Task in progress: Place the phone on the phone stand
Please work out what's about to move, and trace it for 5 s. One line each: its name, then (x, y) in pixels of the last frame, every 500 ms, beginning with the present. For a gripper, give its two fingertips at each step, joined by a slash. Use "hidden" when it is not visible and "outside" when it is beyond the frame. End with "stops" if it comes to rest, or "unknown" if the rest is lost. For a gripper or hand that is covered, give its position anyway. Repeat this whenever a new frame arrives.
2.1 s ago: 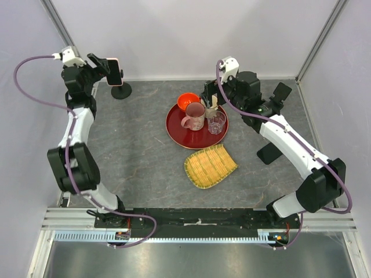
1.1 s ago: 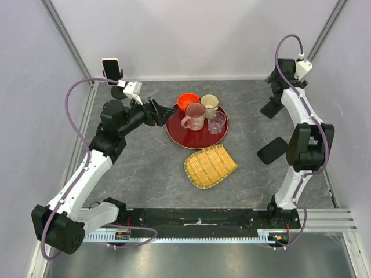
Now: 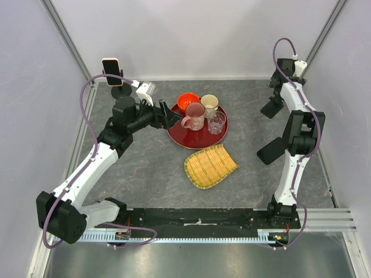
black folding phone stand: (276, 101) (277, 100) (229, 86) (171, 78) (155, 96) (150, 99) (151, 106) (152, 106) (152, 107) (149, 103) (147, 101)
robot's left gripper: (169, 112)/(181, 116) (167, 111)/(180, 114) (142, 103)/(157, 102) (127, 105)/(142, 100) (131, 104)/(138, 102) (140, 103)/(144, 103) (144, 101)/(150, 102) (149, 105)/(155, 103) (151, 104)/(154, 103) (150, 102)/(150, 102) (149, 102)/(149, 102)
robot's right gripper: (277, 87)/(293, 96) (279, 88)/(291, 95) (223, 66)/(237, 70) (170, 65)/(184, 67) (155, 85)/(170, 86) (151, 81)/(165, 82) (153, 87)/(167, 89) (158, 87)/(172, 92) (157, 90)/(172, 96) (153, 93)/(168, 98) (153, 86)/(173, 89)

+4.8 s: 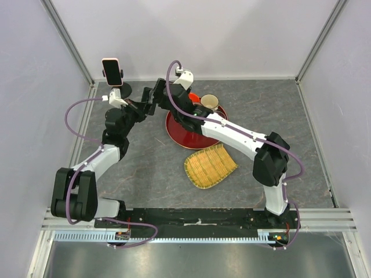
black folding phone stand: (149, 100) (144, 102) (142, 92) stops
robot's left gripper: (151, 102)/(151, 102) (140, 103)/(140, 103) (139, 93)/(139, 93) (139, 90)/(139, 90) (143, 96)/(143, 93) (144, 107)/(143, 93) (149, 119)/(151, 106) (169, 117)/(177, 114) (175, 123)/(180, 121) stops
robot's right gripper: (152, 92)/(171, 96) (176, 58)/(195, 62) (180, 59)/(199, 62) (185, 57)/(204, 61) (186, 57)/(204, 62) (186, 58)/(205, 62) (205, 67)/(226, 71) (274, 118)/(291, 131) (270, 138)/(286, 150) (268, 144)/(283, 156) (274, 148)/(280, 154)

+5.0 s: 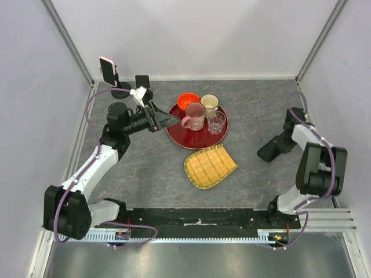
black phone: (272, 149) (271, 145) (271, 145) (271, 145) (271, 145) (265, 142) (229, 122) (197, 131) (182, 140) (180, 139) (170, 133)
robot's left gripper: (175, 122)/(180, 120) (174, 122)/(179, 120) (175, 121)/(180, 120) (176, 121)/(180, 119) (177, 120)/(181, 119) (177, 120)/(181, 119) (177, 122)/(181, 120) (169, 117)/(174, 115) (172, 131)/(177, 135) (175, 134)/(175, 135) (160, 132)/(160, 133)
robot's right gripper: (277, 148)/(280, 151) (271, 125)/(284, 134) (264, 136)/(282, 144) (264, 143)/(281, 150) (262, 142)/(279, 150) (262, 142)/(276, 147) (224, 118)/(238, 110) (193, 138)/(198, 121) (186, 144)/(188, 125) (184, 148)/(189, 125) (191, 147)/(204, 133)

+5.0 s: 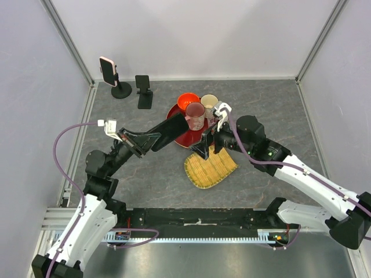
black phone: (169, 132) (170, 133) (170, 133) (169, 132) (174, 137) (174, 162) (174, 166) (173, 167) (171, 164) (170, 158) (174, 160)
robot's left gripper: (159, 132)/(159, 132) (159, 133)/(159, 133) (159, 134)/(159, 135) (159, 131)/(159, 133) (146, 131)/(153, 133) (161, 137)/(164, 151) (175, 149)/(173, 160) (175, 156)/(174, 162) (173, 158)/(173, 158) (168, 151)/(168, 151) (172, 152)/(172, 152)
robot's right gripper: (189, 147)/(201, 133) (192, 131)/(194, 124) (185, 135)/(184, 129) (179, 129)/(179, 128) (187, 130)/(188, 129) (179, 159)/(179, 157) (179, 162)/(179, 160) (178, 164)/(178, 162) (177, 163)/(177, 156) (179, 167)/(184, 144) (176, 163)/(176, 159)

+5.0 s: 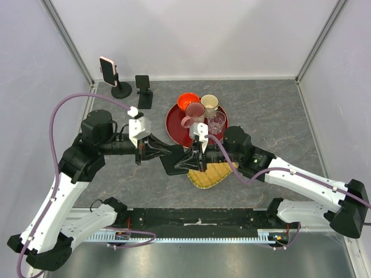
black phone: (174, 160) (170, 146) (164, 136) (164, 134) (166, 134) (166, 133) (166, 132) (155, 113) (144, 89) (145, 77) (143, 74)
robot's left gripper: (172, 150)/(172, 150) (153, 126)/(167, 134) (150, 117)/(167, 120) (153, 115)/(170, 119) (156, 115)/(173, 121) (161, 116)/(175, 122) (160, 115)/(175, 121) (154, 105)/(171, 111) (137, 76)/(152, 78) (138, 69)/(152, 70) (136, 65)/(149, 66)
robot's right gripper: (175, 162)/(175, 162) (174, 144)/(175, 142) (164, 137)/(165, 136) (163, 136)/(164, 135) (164, 136)/(165, 135) (164, 135)/(166, 134) (163, 136)/(167, 132) (177, 135)/(194, 122) (197, 137)/(215, 126) (204, 132)/(222, 122) (205, 129)/(224, 121)

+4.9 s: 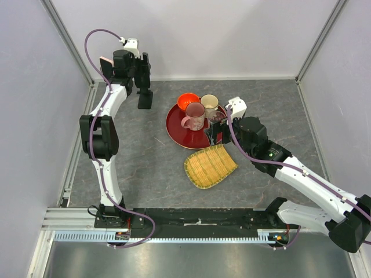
robot's left gripper: (136, 65)/(150, 66) (135, 68)/(149, 68) (136, 72)/(150, 72) (135, 72)/(148, 72) (135, 72)/(148, 71) (136, 72)/(150, 71) (137, 72)/(150, 72) (137, 71)/(150, 72) (135, 72)/(148, 71) (134, 72)/(149, 72) (135, 77)/(149, 76)

